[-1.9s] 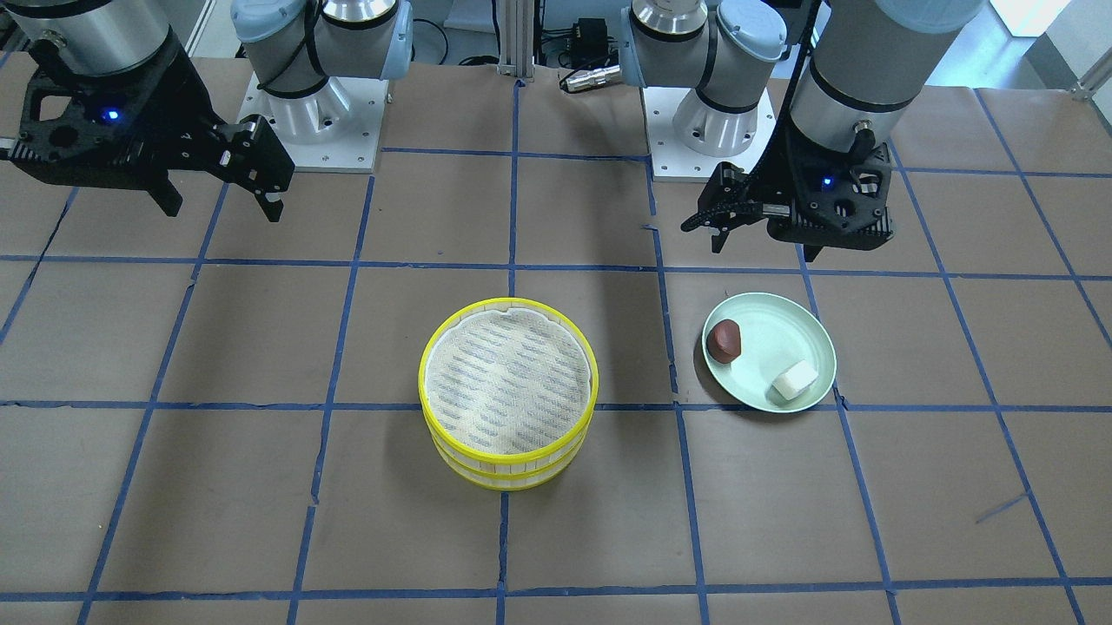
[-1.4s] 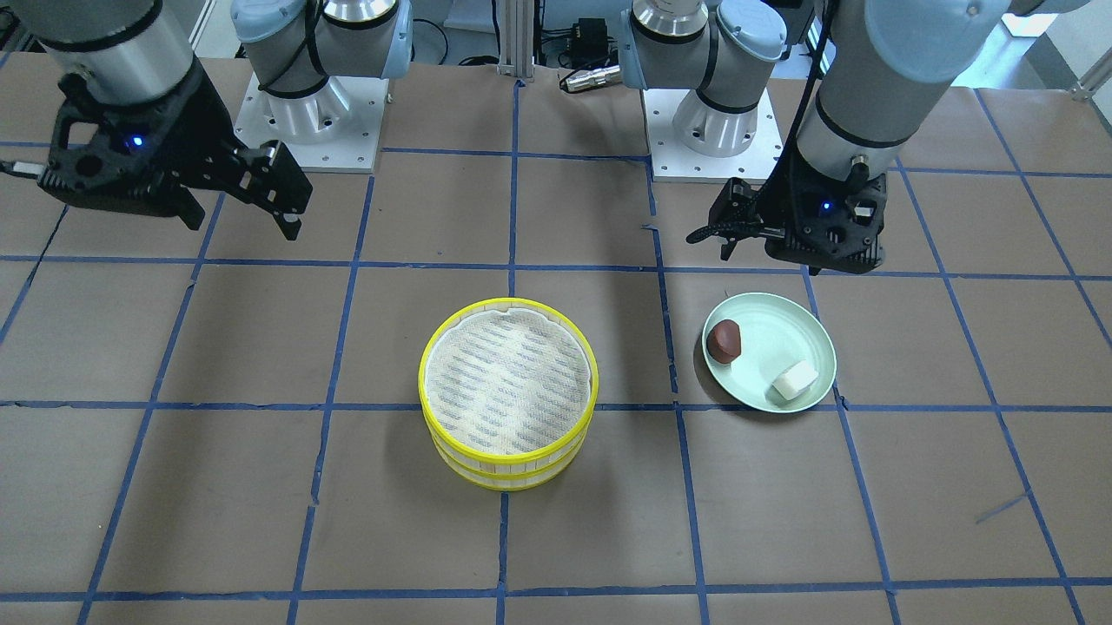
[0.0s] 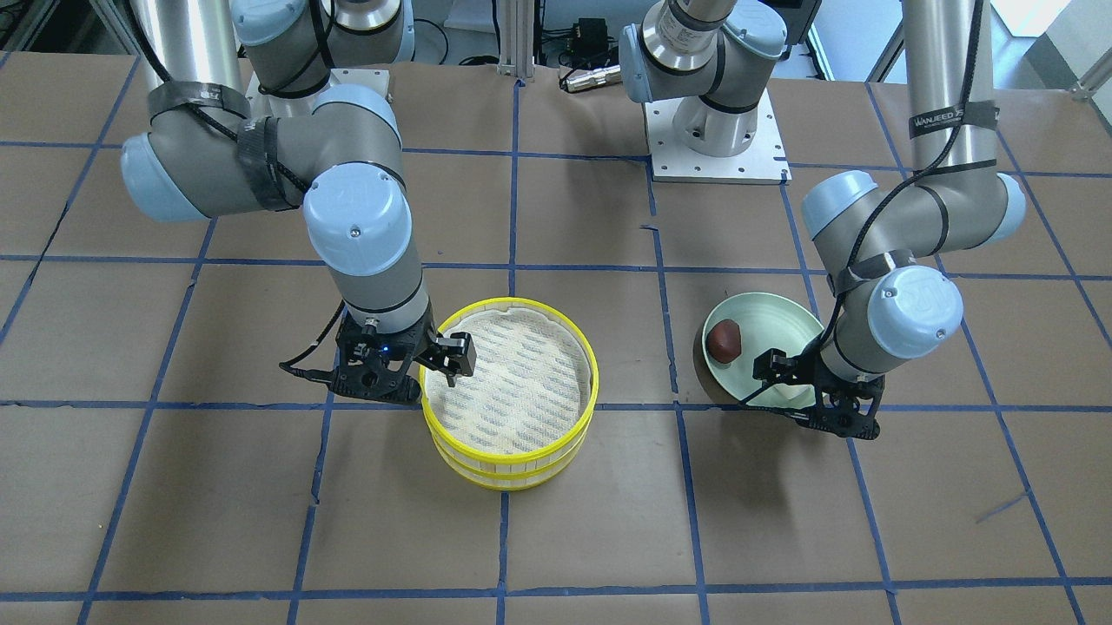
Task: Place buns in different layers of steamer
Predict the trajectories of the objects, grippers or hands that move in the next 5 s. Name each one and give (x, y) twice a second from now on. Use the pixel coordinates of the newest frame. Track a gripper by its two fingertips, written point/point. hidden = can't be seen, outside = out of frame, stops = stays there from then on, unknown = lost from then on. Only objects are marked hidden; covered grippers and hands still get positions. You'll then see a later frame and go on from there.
yellow-rimmed steamer layer: (509, 385) (504, 381) (499, 377) (434, 376) (337, 377) (329, 375) (320, 374) (324, 375) (385, 384) (447, 393) (498, 400)
white bun: hidden hidden hidden hidden (623, 366) (563, 385) (503, 403) (453, 418) hidden hidden hidden
brown bun: (725, 339) (732, 331) (739, 323) stops
robot's left gripper: (824, 392)/(765, 381) (802, 392)/(785, 390) (811, 394)/(805, 393) (711, 378)/(705, 378) (600, 376)/(594, 376) (513, 412)/(506, 412) (543, 411)/(481, 408) (677, 385)/(608, 378) (769, 337)/(710, 328) (793, 330)/(737, 321) (785, 333)/(731, 325)
robot's right gripper: (451, 381)/(387, 372) (423, 388)/(406, 386) (421, 380)/(414, 379) (358, 359)/(351, 358) (227, 342)/(220, 340) (201, 336)/(195, 334) (206, 336)/(199, 333) (274, 346)/(268, 344) (397, 371)/(391, 368) (417, 370)/(412, 368) (424, 363)/(418, 360)

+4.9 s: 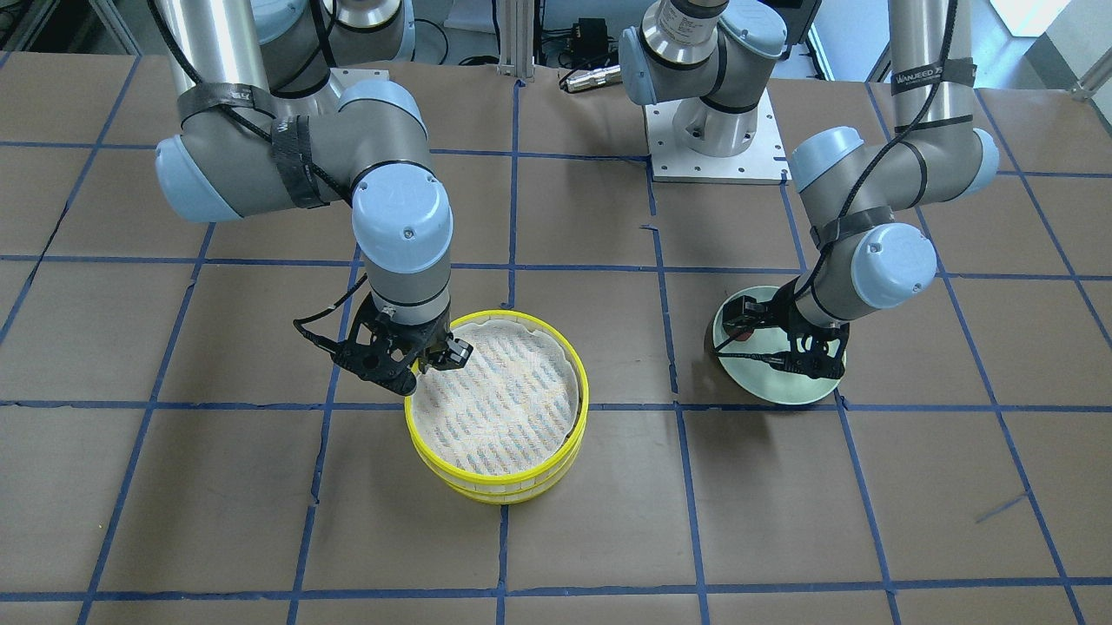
brown bun: (742, 319) (742, 319) (728, 323) (714, 328) (684, 342) (638, 368) (592, 394) (564, 411) (557, 417) (551, 424) (549, 425)
robot's left gripper: (786, 333)/(731, 325) (781, 332)/(729, 325) (769, 329)/(732, 327) (726, 328)/(719, 329) (712, 336)/(706, 337) (731, 334)/(723, 334) (639, 375)/(631, 374) (545, 417)/(532, 417) (591, 408)/(520, 404) (713, 329)/(636, 324) (769, 243)/(693, 243)
robot's right gripper: (423, 364)/(417, 361) (427, 361)/(422, 358) (431, 358)/(424, 355) (446, 351)/(406, 333) (320, 281)/(270, 264) (258, 201)/(189, 192) (261, 172)/(162, 171) (262, 170)/(163, 170) (262, 170)/(163, 170) (262, 173)/(162, 173) (262, 191)/(162, 190)

